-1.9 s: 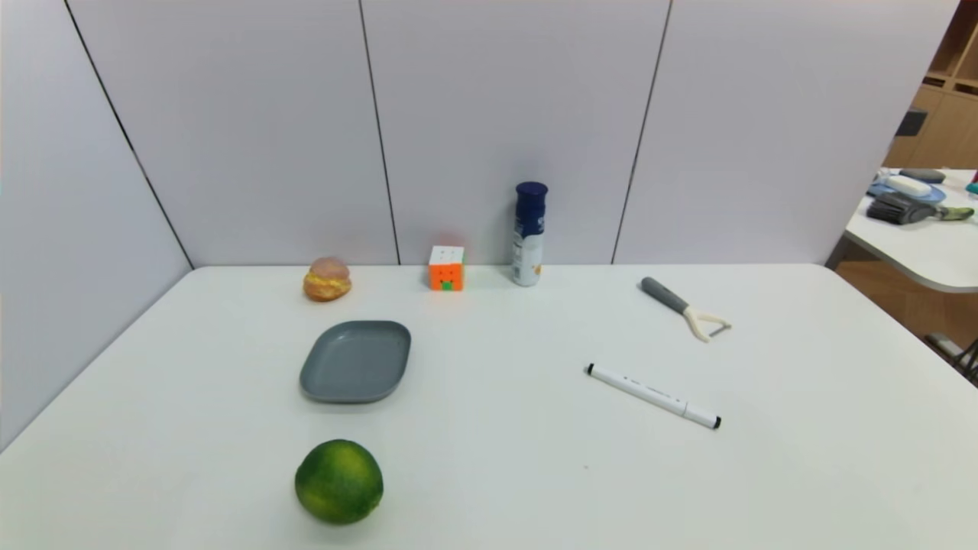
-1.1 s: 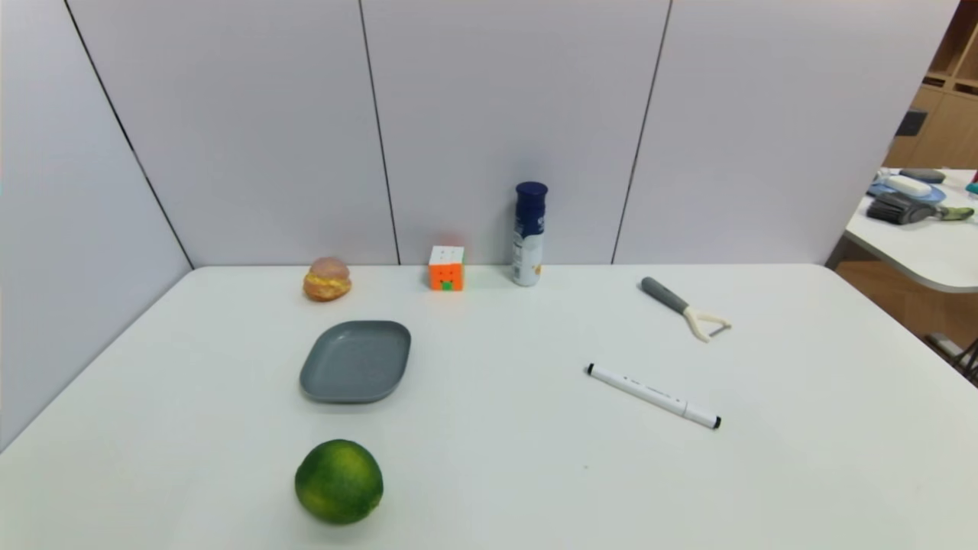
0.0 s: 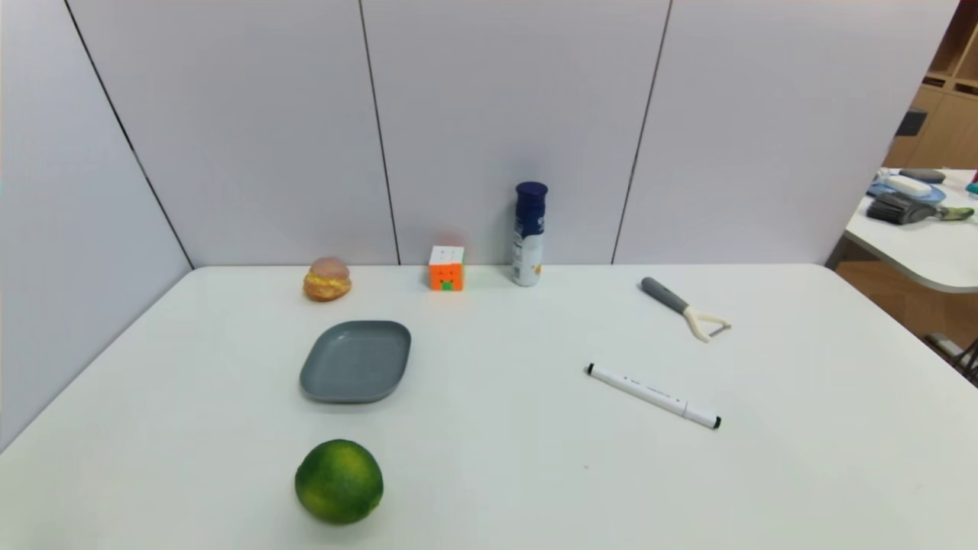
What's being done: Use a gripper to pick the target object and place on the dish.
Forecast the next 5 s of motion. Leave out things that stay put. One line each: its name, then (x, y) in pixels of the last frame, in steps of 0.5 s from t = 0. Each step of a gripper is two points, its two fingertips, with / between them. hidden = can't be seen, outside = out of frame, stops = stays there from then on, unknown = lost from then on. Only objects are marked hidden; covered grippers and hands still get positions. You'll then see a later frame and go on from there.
robot's left gripper: outside outside outside (175, 120)/(260, 135) (250, 228)/(315, 239) (280, 247)/(338, 255) (296, 265)/(352, 272) (295, 266)/(351, 274) (300, 266)/(355, 273) (302, 271)/(357, 278) (306, 276)/(359, 283)

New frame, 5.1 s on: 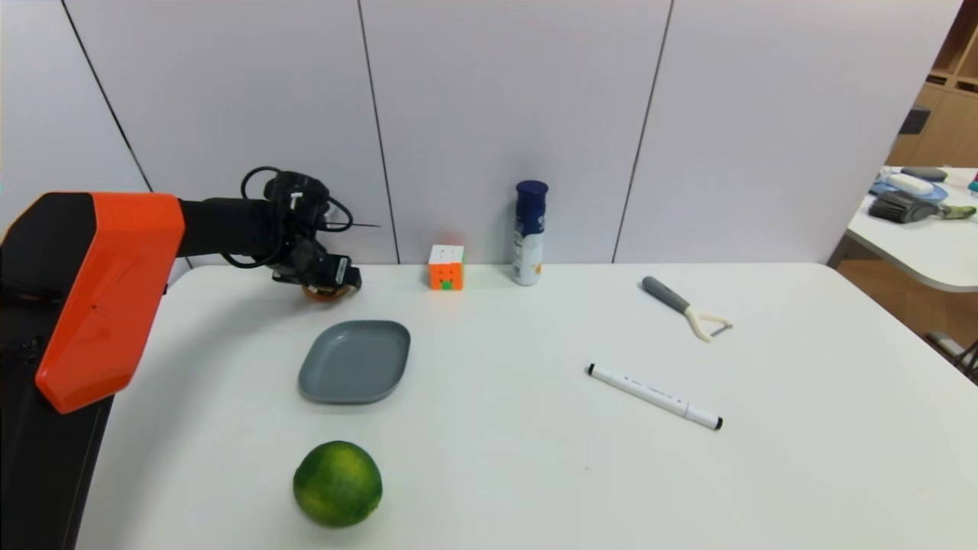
cream puff: (327, 278) (327, 279) (317, 274) (297, 245) (271, 197) (312, 255) (353, 313) (353, 334) (351, 348) (351, 354) (348, 368)
robot's left gripper: (306, 276)/(359, 282) (320, 277)/(347, 280) (313, 273)/(339, 276) (286, 244)/(316, 246) (266, 194)/(300, 196) (313, 258)/(345, 263) (347, 308)/(376, 315) (349, 330)/(378, 337) (348, 343)/(377, 350) (339, 343)/(385, 354) (333, 338)/(389, 351)

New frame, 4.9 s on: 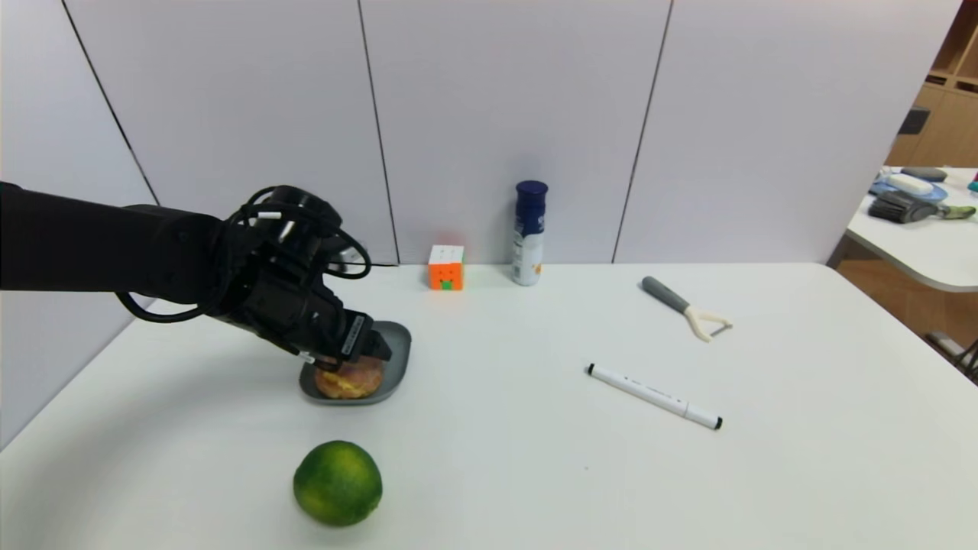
robot's left gripper: (334, 339)/(389, 352) (326, 292)/(388, 306) (290, 162)/(366, 179) (132, 12)/(247, 21) outside/(26, 57) outside outside/(53, 522) outside outside outside/(11, 540) outside

